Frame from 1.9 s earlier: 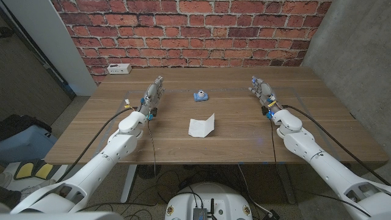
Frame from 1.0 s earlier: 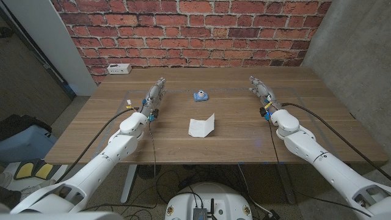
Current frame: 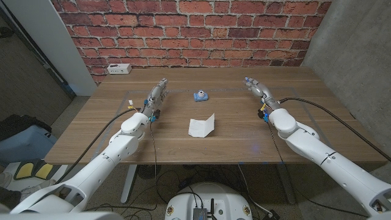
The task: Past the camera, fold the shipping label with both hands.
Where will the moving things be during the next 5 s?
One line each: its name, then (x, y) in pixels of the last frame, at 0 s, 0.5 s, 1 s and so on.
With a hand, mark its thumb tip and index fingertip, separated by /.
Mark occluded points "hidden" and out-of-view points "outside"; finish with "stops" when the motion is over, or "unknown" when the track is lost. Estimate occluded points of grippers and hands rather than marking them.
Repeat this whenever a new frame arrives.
left robot hand: (166, 84)/(165, 79) (166, 84)/(166, 79) (167, 85)/(167, 80) (167, 85)/(168, 80) (168, 86)/(169, 81) (168, 88)/(169, 83) (168, 90)/(169, 85) (168, 91)/(168, 87) stops
right robot hand: (246, 84)/(246, 78) (242, 84)/(242, 77) (238, 84)/(238, 77) (236, 87)/(236, 79) (234, 90)/(235, 82) (233, 93)/(234, 84) (231, 98)/(231, 88) (228, 102)/(228, 92) (223, 106)/(223, 96) (218, 109)/(219, 100) (215, 114)/(214, 104)

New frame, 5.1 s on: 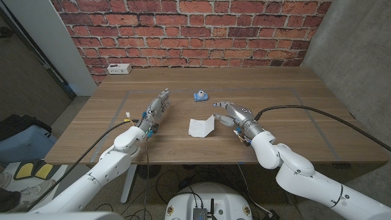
left robot hand: (167, 94)/(167, 89) (166, 94)/(167, 89) (166, 95)/(167, 90) (167, 95)/(168, 90) (169, 96)/(170, 91) (170, 96)/(171, 92) (174, 100)/(177, 96) (178, 103)/(182, 100) (183, 107)/(188, 105) (187, 108)/(193, 106) (190, 109)/(197, 108)
right robot hand: (214, 115)/(213, 105) (211, 119)/(210, 109) (209, 122)/(207, 112) (210, 125)/(208, 115) (212, 127)/(210, 118) (213, 130)/(212, 121) (214, 131)/(213, 122) (216, 132)/(214, 123) stops

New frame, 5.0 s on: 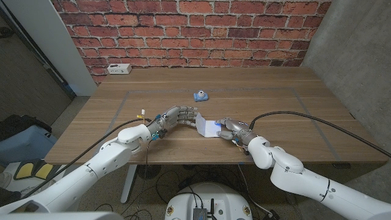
white paper shipping label: (208, 127) (209, 127) (213, 127) (216, 129) (216, 129) (215, 128) (215, 128) (215, 128) (216, 128) stops
left robot hand: (190, 109)/(197, 108) (194, 109)/(201, 109) (199, 108)/(206, 109) (203, 106)/(210, 107) (202, 103)/(209, 104) (199, 101)/(206, 102) (194, 98)/(200, 97) (194, 99)/(200, 98) (197, 104)/(203, 105) (200, 106)/(208, 107) (205, 106)/(213, 108)
right robot hand: (217, 133)/(216, 123) (217, 133)/(216, 123) (217, 133)/(216, 122) (217, 133)/(216, 122) (221, 132)/(220, 121) (224, 133)/(223, 123) stops

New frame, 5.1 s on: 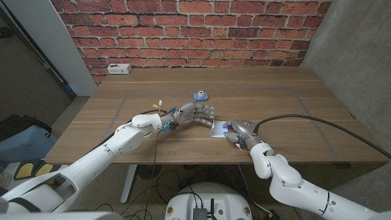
white paper shipping label: (219, 127) (219, 127) (221, 127) (225, 126) stops
left robot hand: (206, 106)/(214, 108) (209, 108)/(218, 111) (212, 110)/(221, 113) (213, 111)/(222, 113) (216, 110)/(225, 111) (218, 108)/(227, 108) (217, 108)/(226, 109) (217, 109)/(226, 111) stops
right robot hand: (224, 134)/(223, 126) (225, 134)/(224, 126) (226, 134)/(225, 125) (230, 133)/(228, 125) (230, 133)/(229, 125) (229, 132)/(229, 124) (229, 131)/(229, 123) (230, 128)/(228, 120) (232, 125)/(230, 117) (234, 121)/(234, 114) (233, 124)/(233, 117)

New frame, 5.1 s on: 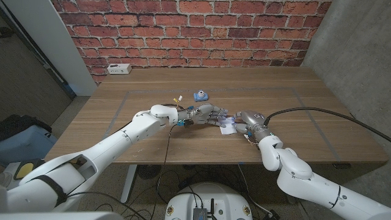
left robot hand: (219, 110)/(228, 112) (219, 110)/(228, 112) (220, 110)/(229, 111) (220, 109)/(229, 110) (220, 108)/(226, 110) (220, 107)/(224, 111) (220, 107)/(222, 112) (221, 111)/(222, 114) (222, 116)/(223, 117) (223, 120)/(224, 119) (224, 120)/(225, 119)

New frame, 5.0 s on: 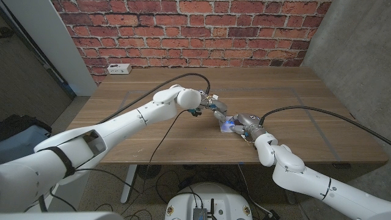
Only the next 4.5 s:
left robot hand: (224, 120)/(225, 119) (225, 121)/(227, 119) (226, 121)/(228, 119) (227, 122)/(230, 120) (227, 125)/(231, 121) (228, 125)/(233, 121) (228, 124)/(232, 120) (230, 112)/(233, 114) (226, 103)/(233, 105) (222, 95)/(229, 91)
right robot hand: (230, 127)/(229, 121) (230, 126)/(229, 121) (230, 126)/(229, 120) (230, 125)/(229, 121) (230, 126)/(229, 121) (231, 126)/(230, 122) (231, 126)/(230, 121) (231, 126)/(229, 120) (227, 121)/(228, 113) (227, 113)/(229, 105)

